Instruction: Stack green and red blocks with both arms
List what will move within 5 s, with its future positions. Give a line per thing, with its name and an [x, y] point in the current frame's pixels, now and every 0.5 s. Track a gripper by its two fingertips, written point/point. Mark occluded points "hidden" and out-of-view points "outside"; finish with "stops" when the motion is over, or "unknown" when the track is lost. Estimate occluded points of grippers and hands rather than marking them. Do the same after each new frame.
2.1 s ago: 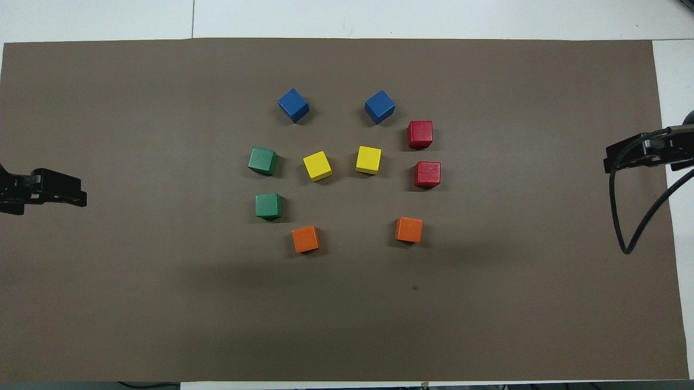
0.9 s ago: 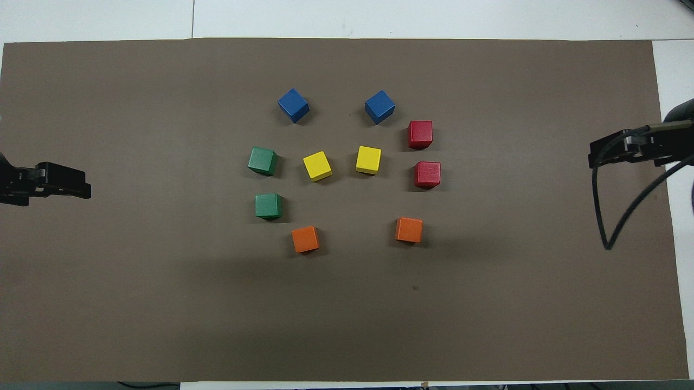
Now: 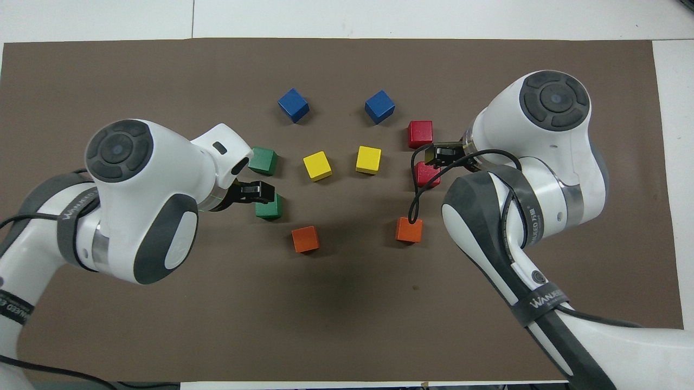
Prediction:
green block: [268, 206] [268, 206] [268, 206] [268, 206] [268, 206] [215, 203] [102, 207] [85, 216] [100, 215] [107, 212] [107, 211]
red block: [427, 173] [427, 173] [427, 173] [427, 173] [427, 173] [464, 161] [537, 145] [540, 154] [534, 160] stops
robot's left gripper: [265, 195]/[222, 197] [281, 200]/[241, 201] [288, 202]/[249, 203] [290, 204]/[254, 207] [282, 205]/[261, 207] [226, 191]/[202, 196] [100, 209]/[75, 212] [104, 220]/[81, 223] [114, 213]/[92, 215] [119, 212]/[98, 214] [116, 208]/[77, 209]
robot's right gripper: [481, 165]/[437, 162] [466, 169]/[424, 168] [460, 174]/[420, 172] [446, 171]/[407, 170] [442, 171]/[408, 170] [479, 152]/[455, 153] [566, 141]/[542, 144] [552, 151]/[530, 153] [546, 157]/[524, 160] [543, 159]/[522, 161] [551, 159]/[519, 163]

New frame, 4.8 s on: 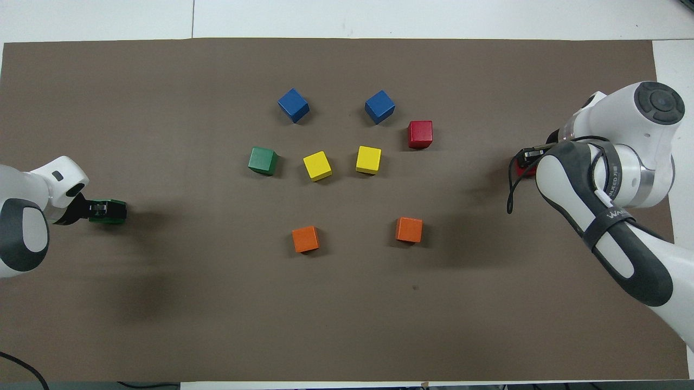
green block: [262, 160] [262, 160] [262, 160] [262, 160] [262, 160] [262, 160] [262, 160] [265, 162] [226, 159] [103, 174] [71, 192]
red block: [420, 133] [420, 133] [420, 133] [420, 133] [420, 133] hidden [420, 133] hidden hidden [562, 140] [561, 148]
robot's left gripper: [122, 212]/[87, 213] [99, 179]/[55, 176] [209, 159]/[168, 150] [265, 160]/[228, 148] [280, 166]/[246, 153] [279, 170]/[245, 157] [282, 172]/[248, 159] [277, 169]/[257, 162] [236, 165]/[213, 160] [113, 187]/[85, 186] [86, 198]/[60, 198]
robot's right gripper: [543, 160]/[521, 163] [579, 146]/[537, 151] [519, 122]/[473, 126] [487, 112]/[445, 113] [460, 107]/[420, 107] [443, 106]/[403, 106] [437, 122]/[400, 122] [430, 131]/[409, 131] [510, 114]/[486, 116] [577, 137]/[551, 139] [568, 141]/[543, 142]

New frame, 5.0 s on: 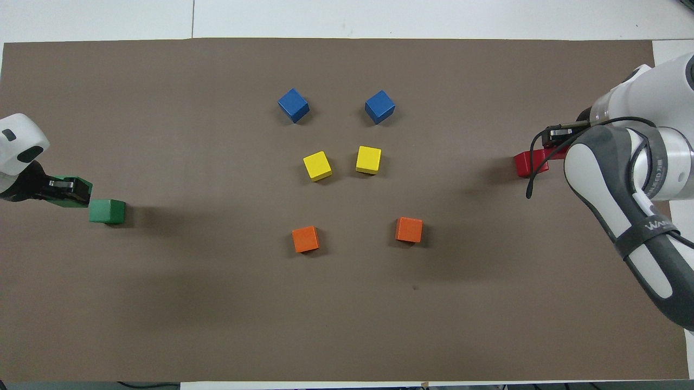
green block: [71, 192] [77, 199] [89, 204] stops
red block: [562, 147] [543, 158] stops
robot's left gripper: [85, 198]/[59, 198] [90, 204]/[65, 203] [101, 207]/[78, 207] [105, 209]/[82, 208] [106, 210]/[80, 207] [103, 209]/[63, 204] [75, 182]/[29, 178] [76, 166]/[23, 169] [63, 189]/[4, 193] [65, 207]/[5, 211] [68, 196]/[9, 201]
robot's right gripper: [568, 140]/[544, 142] [554, 148]/[531, 151] [560, 152]/[536, 156] [560, 154]/[537, 157] [557, 152]/[534, 156] [551, 154]/[528, 158] [555, 153]/[525, 158] [570, 148]/[529, 155] [629, 162]/[576, 170] [668, 188]/[607, 196] [662, 183]/[602, 190]

